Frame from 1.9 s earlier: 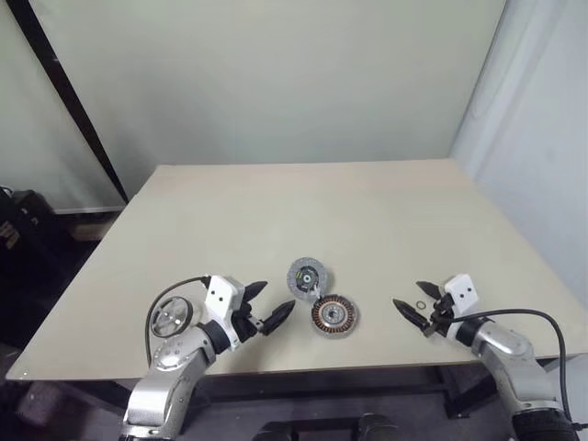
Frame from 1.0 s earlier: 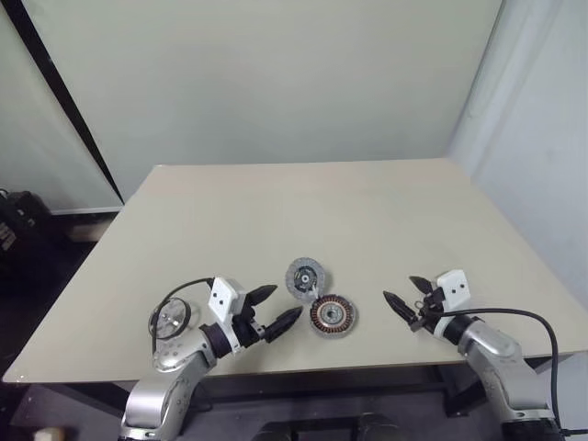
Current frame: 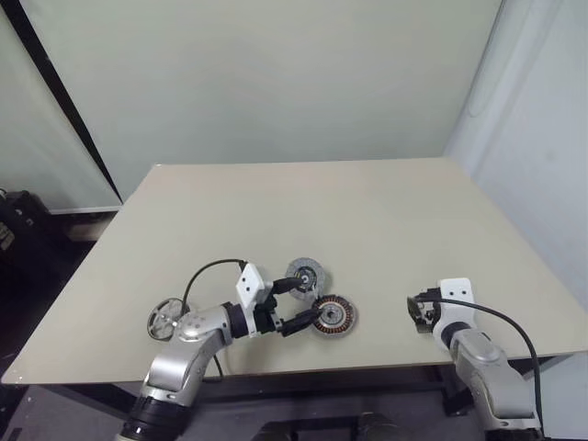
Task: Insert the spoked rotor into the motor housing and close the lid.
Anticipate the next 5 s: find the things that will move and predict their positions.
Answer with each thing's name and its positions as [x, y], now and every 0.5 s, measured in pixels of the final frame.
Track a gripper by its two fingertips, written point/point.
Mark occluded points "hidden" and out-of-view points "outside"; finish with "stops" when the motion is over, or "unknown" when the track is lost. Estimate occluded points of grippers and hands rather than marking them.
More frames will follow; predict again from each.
small metal washer: [420, 305] [420, 305] [417, 302] [406, 293] [346, 294] [328, 305] [328, 310] [330, 313] stops
left gripper: [303, 281]/[322, 311] [305, 281]/[324, 312] [302, 280]/[321, 311] [295, 280]/[315, 311] [279, 291]/[298, 318] [276, 297]/[296, 326] [279, 298]/[298, 328] stops
right gripper: [409, 299]/[435, 294] [410, 305]/[432, 301] [411, 302]/[424, 300] [403, 293]/[408, 291] [344, 295]/[348, 291] [327, 306]/[329, 302] [327, 311]/[330, 307] [328, 315]/[332, 310] stops

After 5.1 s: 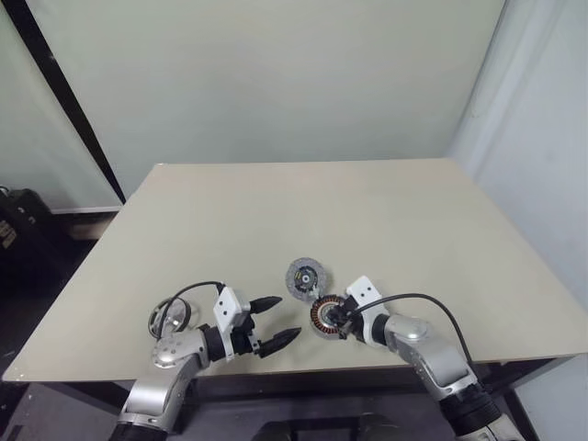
left gripper: [282, 299]/[301, 329] [282, 299]/[301, 329] [282, 299]/[301, 329] [282, 299]/[302, 329] [279, 299]/[300, 327] [277, 300]/[298, 326] [253, 306]/[277, 321] [213, 328]/[240, 323] [199, 323]/[210, 318] [171, 322]/[173, 312] [162, 310]/[163, 303]
right gripper: [327, 317]/[332, 311] [323, 319]/[334, 309] [329, 313]/[333, 309] [330, 317]/[334, 313] [329, 316]/[334, 312] [329, 315]/[334, 310] [325, 314]/[335, 301] [323, 322]/[344, 292] [316, 337]/[335, 301] stops

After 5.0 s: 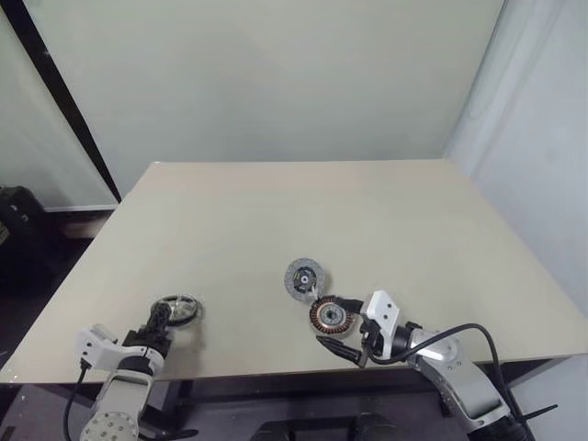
spoked metal rotor: [175, 311] [187, 303] [251, 294] [302, 300] [318, 307] [332, 311] [332, 304] [332, 302] [334, 305] [333, 310] [333, 316]
left gripper: [162, 310]/[163, 303] [170, 311]/[171, 307] [228, 299]/[231, 297] [278, 300]/[282, 300] [296, 305]/[299, 304] [310, 309]/[313, 308] [311, 302]/[315, 301] [310, 301]/[315, 300] [313, 304]/[318, 304] [314, 301]/[319, 302] [308, 287]/[316, 288]
right gripper: [316, 337]/[334, 300] [320, 336]/[339, 300] [337, 336]/[356, 303] [347, 336]/[366, 306] [348, 336]/[368, 307] [349, 336]/[369, 308] [345, 336]/[367, 312] [349, 341]/[370, 317] [349, 340]/[370, 315] [351, 341]/[372, 316] [351, 334]/[371, 311]

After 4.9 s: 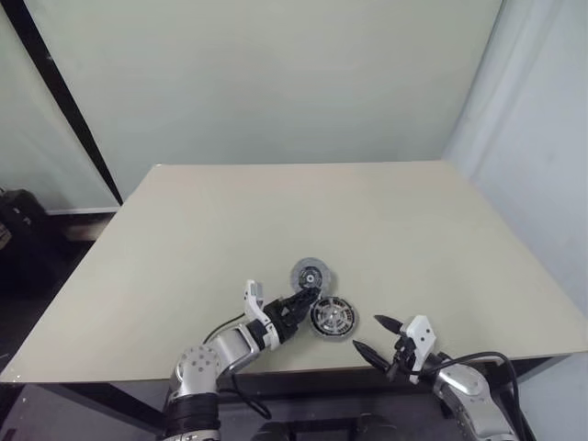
spoked metal rotor: [333, 316] [333, 317] [331, 317] [331, 317] [331, 317] [331, 317] [331, 317] [331, 317] [326, 317] [308, 318] [300, 318]
motor housing with copper coils: [334, 318] [334, 319] [332, 320] [332, 320] [332, 320] [332, 320] [332, 320] [332, 320] [327, 320] [309, 320] [301, 321]
round gray motor lid: [311, 278] [310, 279] [308, 280] [308, 280] [308, 280] [308, 280] [308, 280] [308, 280] [306, 280] [301, 278] [293, 277]
left gripper: [314, 289]/[320, 289] [285, 280]/[303, 282] [276, 280]/[297, 283] [273, 279]/[294, 283] [269, 281]/[291, 285] [273, 290]/[295, 305] [277, 297]/[299, 320] [280, 302]/[297, 321] [286, 311]/[287, 313] [283, 309]/[283, 312] [274, 303]/[275, 305]
right gripper: [353, 341]/[374, 316] [344, 306]/[359, 290] [335, 308]/[343, 300] [319, 309]/[327, 303] [321, 315]/[329, 309] [343, 329]/[349, 313] [352, 338]/[356, 313] [342, 338]/[348, 310] [330, 334]/[337, 307] [301, 324]/[307, 311] [292, 336]/[305, 314]

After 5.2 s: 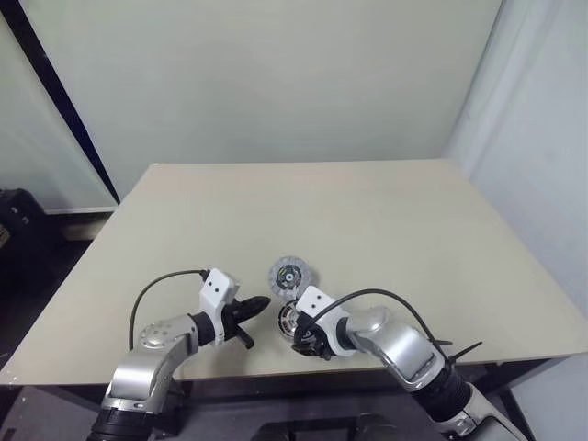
spoked metal rotor: [300, 319] [300, 319] [301, 317] [304, 314] [306, 312] [306, 312] [303, 313] [296, 317] [289, 320] stops
motor housing with copper coils: [300, 322] [300, 322] [302, 319] [305, 317] [306, 315] [306, 315] [303, 316] [296, 319] [289, 323] stops
round gray motor lid: [289, 277] [289, 277] [304, 277] [322, 276] [328, 277] [327, 276] [324, 277] [323, 283] [323, 289] stops
left gripper: [269, 299]/[270, 300] [268, 301]/[269, 303] [269, 303]/[270, 305] [268, 305]/[269, 308] [263, 306]/[264, 308] [261, 306]/[262, 308] [259, 305]/[260, 307] [255, 301]/[255, 303] [250, 297]/[251, 298] [242, 297]/[243, 299] [234, 307]/[235, 310]
right gripper: [294, 345]/[312, 314] [316, 336]/[322, 312] [312, 336]/[318, 310] [306, 334]/[314, 307] [309, 325]/[314, 308] [307, 333]/[315, 305] [304, 331]/[312, 306] [292, 333]/[304, 308] [280, 335]/[295, 310] [292, 324]/[308, 301] [336, 298]/[346, 281]

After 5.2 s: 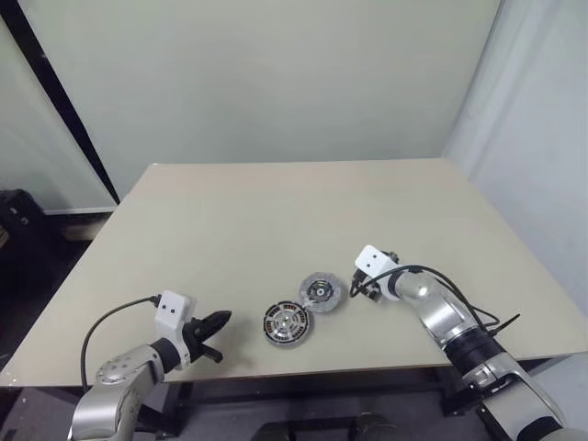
round gray motor lid: [321, 292] [298, 294] [282, 318] [279, 323] [279, 323] [279, 322] [279, 322] [281, 322] [283, 323] stops
left gripper: [231, 311]/[231, 314] [235, 308]/[236, 311] [237, 308]/[238, 310] [241, 311]/[242, 313] [246, 313]/[247, 316] [246, 321]/[247, 324] [248, 325]/[249, 327] [258, 322]/[259, 324] [266, 320]/[267, 323] stops
right gripper: [354, 288]/[362, 273] [309, 295]/[325, 280] [283, 319]/[302, 299] [279, 330]/[292, 301] [279, 336]/[286, 299] [277, 335]/[283, 301] [276, 333]/[283, 302] [278, 334]/[284, 302] [280, 335]/[285, 303] [280, 327]/[287, 294] [277, 315]/[286, 281]

